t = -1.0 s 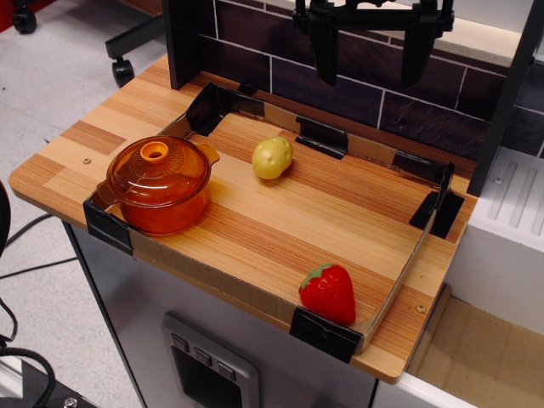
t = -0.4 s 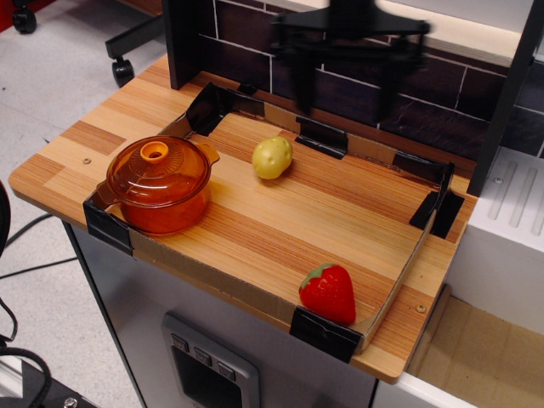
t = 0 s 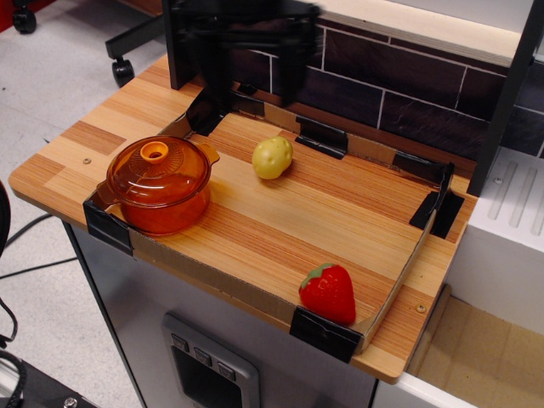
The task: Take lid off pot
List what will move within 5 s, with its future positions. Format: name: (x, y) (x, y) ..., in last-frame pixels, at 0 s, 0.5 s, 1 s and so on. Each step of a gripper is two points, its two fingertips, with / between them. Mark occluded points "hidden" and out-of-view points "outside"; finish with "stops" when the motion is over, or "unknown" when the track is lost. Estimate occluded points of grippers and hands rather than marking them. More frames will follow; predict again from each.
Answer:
orange transparent pot lid: (159, 171) (159, 171) (159, 171) (160, 171) (160, 172) (189, 174) (237, 178) (284, 183) (326, 197) (336, 211) (337, 215)
black robot gripper: (220, 102)/(286, 104) (168, 121)/(225, 129) (136, 137)/(185, 148) (136, 147)/(175, 157) (135, 158)/(165, 166) (165, 165)/(193, 171) (214, 169)/(245, 174) (264, 173)/(297, 177) (308, 189)/(343, 194) (307, 187)/(357, 193) (285, 150)/(352, 155)

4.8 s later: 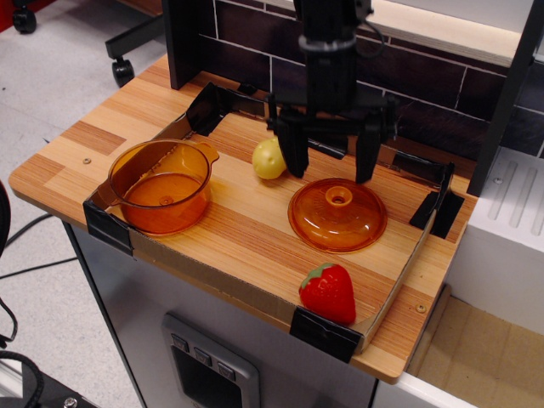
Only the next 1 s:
black robot gripper: (298, 176)/(363, 182) (266, 122)/(335, 126) (239, 109)/(305, 112)

